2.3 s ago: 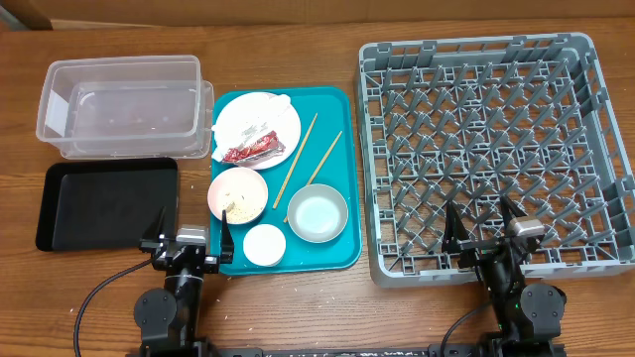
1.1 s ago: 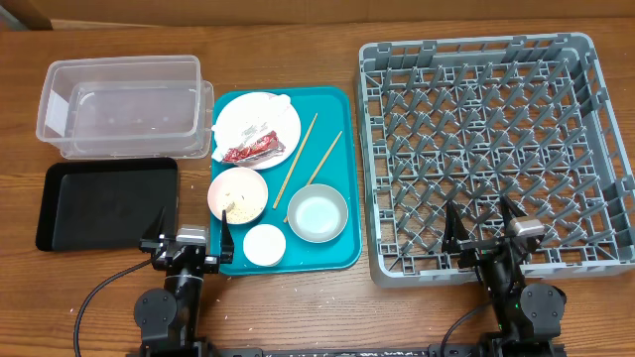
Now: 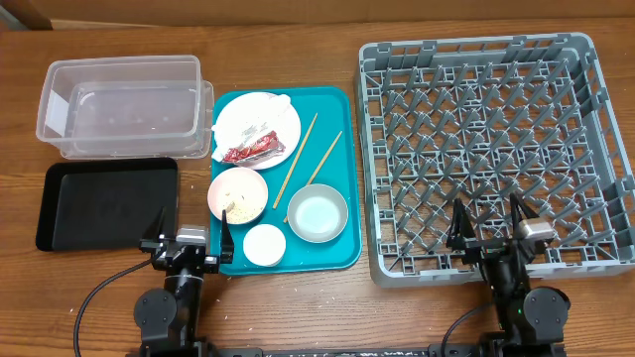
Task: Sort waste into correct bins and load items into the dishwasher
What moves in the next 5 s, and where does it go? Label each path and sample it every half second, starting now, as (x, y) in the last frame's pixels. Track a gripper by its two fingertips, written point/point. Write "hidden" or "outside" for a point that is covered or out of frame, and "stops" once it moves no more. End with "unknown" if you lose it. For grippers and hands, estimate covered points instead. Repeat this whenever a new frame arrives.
crumpled white napkin: (250, 124) (250, 124) (250, 124) (250, 124) (250, 124) (250, 124) (252, 123) (249, 105) (176, 104) (138, 113) (145, 114)
red wrapper: (254, 150) (254, 150) (254, 150) (254, 150) (254, 150) (254, 150) (247, 146) (240, 122) (180, 112) (167, 109) (185, 105)
robot's left gripper: (167, 206)/(222, 211) (154, 197)/(214, 200) (139, 195)/(204, 195) (128, 117)/(197, 128) (197, 77)/(244, 104) (229, 112)/(261, 139) (246, 135)/(268, 157) (260, 137)/(260, 137) (186, 74)/(186, 74) (138, 105)/(178, 83) (128, 58)/(179, 43)
robot's right gripper: (457, 199)/(510, 192) (466, 193)/(522, 187) (484, 168)/(550, 161) (479, 128)/(545, 123) (467, 119)/(528, 113) (462, 122)/(521, 118) (458, 124)/(515, 120) stops

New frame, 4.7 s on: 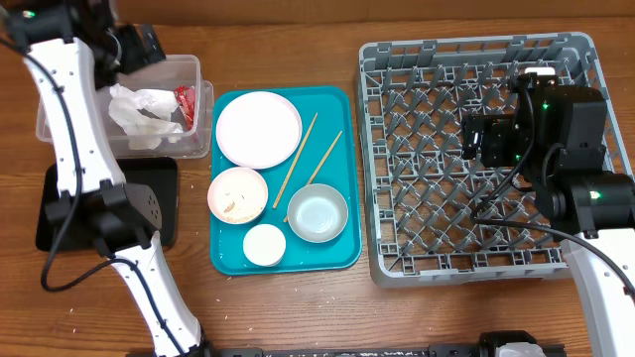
pink bowl: (237, 195) (237, 195) (237, 195) (237, 195) (243, 165) (151, 174) (124, 190) (101, 167) (111, 158) (170, 140) (271, 129)
rice: (238, 205) (238, 205) (238, 205) (238, 205) (241, 174) (147, 181) (123, 211) (118, 215) stops
robot's left gripper: (120, 77)/(164, 55) (185, 105)/(240, 98) (255, 176)/(281, 170) (266, 191)/(271, 190) (272, 161)/(272, 161) (179, 162)/(179, 162) (126, 179)/(126, 179) (86, 156)/(86, 156) (77, 154)/(76, 153) (198, 69)/(198, 69) (286, 124)/(286, 124)
robot's right gripper: (461, 122)/(519, 118) (461, 126)/(519, 122) (457, 124)/(514, 120) (456, 125)/(513, 121) (456, 125)/(513, 120) (456, 126)/(512, 122) (452, 131)/(508, 126) stops

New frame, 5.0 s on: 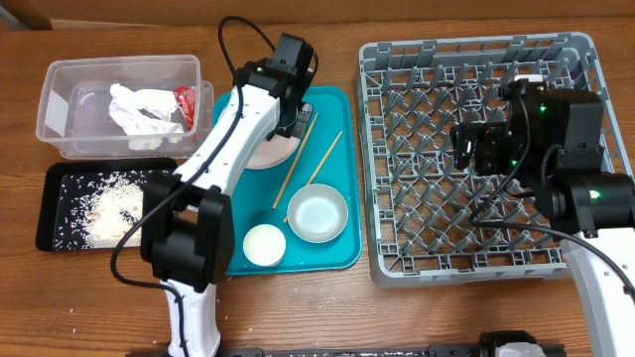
pink bowl: (271, 129) (271, 126) (271, 126) (273, 126) (274, 126) (272, 125) (272, 119) (338, 72) (434, 35) (423, 68) (408, 75)
robot's left gripper: (286, 124)/(286, 124) (266, 140)/(300, 144) (118, 92)/(161, 73) (126, 113)/(167, 94) (128, 110)/(168, 91) (130, 109)/(171, 90) (128, 108)/(172, 88) (127, 106)/(172, 86) (126, 101)/(171, 82) (124, 97)/(170, 77) (124, 95)/(169, 75)
robot's right gripper: (449, 133)/(504, 127) (424, 83)/(468, 83) (259, 123)/(298, 116) (272, 136)/(295, 134) (266, 121)/(299, 116) (293, 120)/(314, 118) (302, 123)/(303, 123) (374, 43)/(374, 43) (445, 41)/(445, 41) (438, 56)/(438, 56) (409, 63)/(410, 62)

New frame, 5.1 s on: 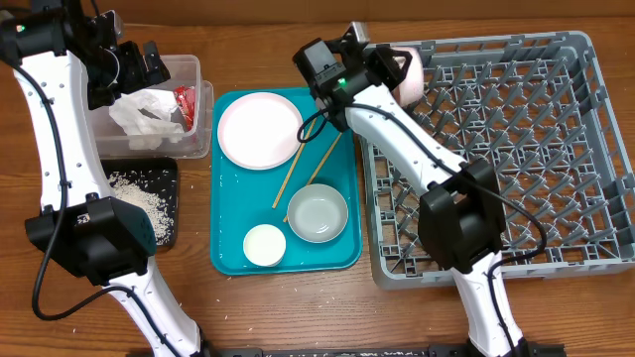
pink bowl: (405, 76) (387, 101) stops
white cup: (264, 245) (264, 245) (264, 245) (266, 242) (268, 205) (265, 123) (261, 104) (256, 103) (271, 93) (361, 68) (384, 153)
grey bowl: (317, 213) (317, 213) (317, 213) (317, 213) (320, 210) (328, 204) stops
robot's left gripper: (124, 94)/(169, 75) (123, 92)/(168, 73) (210, 126)/(248, 119) (228, 236)/(267, 232) (255, 245)/(255, 245) (261, 116)/(261, 116) (258, 105)/(258, 105) (258, 104)/(258, 104) (258, 106)/(258, 100) (245, 109)/(256, 101) (202, 124)/(229, 114)
robot's right gripper: (401, 68)/(409, 61) (344, 80)/(374, 55) (386, 84)/(430, 83) (408, 82)/(450, 87) (406, 87)/(448, 93) (315, 87)/(333, 78) (289, 107)/(286, 84) (272, 118)/(268, 95) (270, 112)/(266, 92) (372, 76)/(394, 78) (379, 159)/(412, 159)

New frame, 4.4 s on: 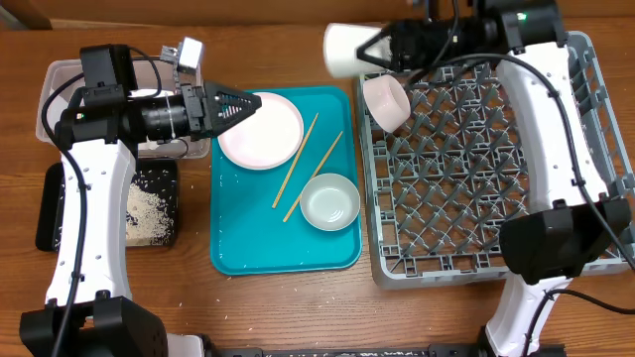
white cup: (356, 51) (380, 136) (403, 221) (408, 234) stops
grey bowl: (329, 202) (329, 202) (329, 202) (329, 202) (329, 202) (329, 202) (329, 202) (325, 205) (318, 210) (311, 215) (312, 191)
robot's left gripper: (254, 107)/(259, 100) (205, 121)/(231, 111) (193, 126)/(221, 115) (198, 136)/(225, 125) (198, 135)/(225, 124) (198, 135)/(225, 124) (198, 132)/(221, 123) (163, 89)/(198, 80) (161, 89)/(197, 80) (155, 90)/(202, 79) (153, 91)/(204, 78)
robot's right gripper: (357, 59)/(373, 57) (385, 139)/(418, 140) (411, 225)/(445, 228) (389, 233)/(422, 235) (400, 223)/(433, 225) (395, 230)/(439, 234) (357, 166)/(393, 167) (316, 209)/(340, 205) (293, 230)/(315, 219) (325, 187)/(349, 178) (345, 214)/(345, 213)

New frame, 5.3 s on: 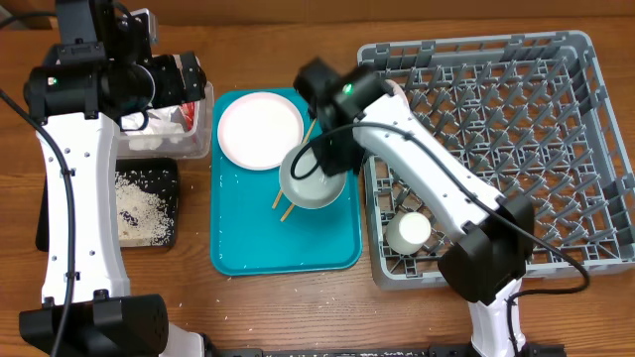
grey bowl: (313, 177) (416, 112) (439, 110) (441, 123) (437, 130) (424, 145) (411, 159) hidden (393, 180) stops
robot's right gripper: (345, 163)/(345, 162) (493, 77)/(493, 77) (483, 129)/(483, 129) (453, 138)/(453, 138) (452, 136)/(452, 135) (430, 153)/(439, 152) (403, 176)/(430, 166) (374, 163)/(420, 149) (282, 110)/(323, 109) (281, 132)/(310, 133) (291, 112)/(320, 108)

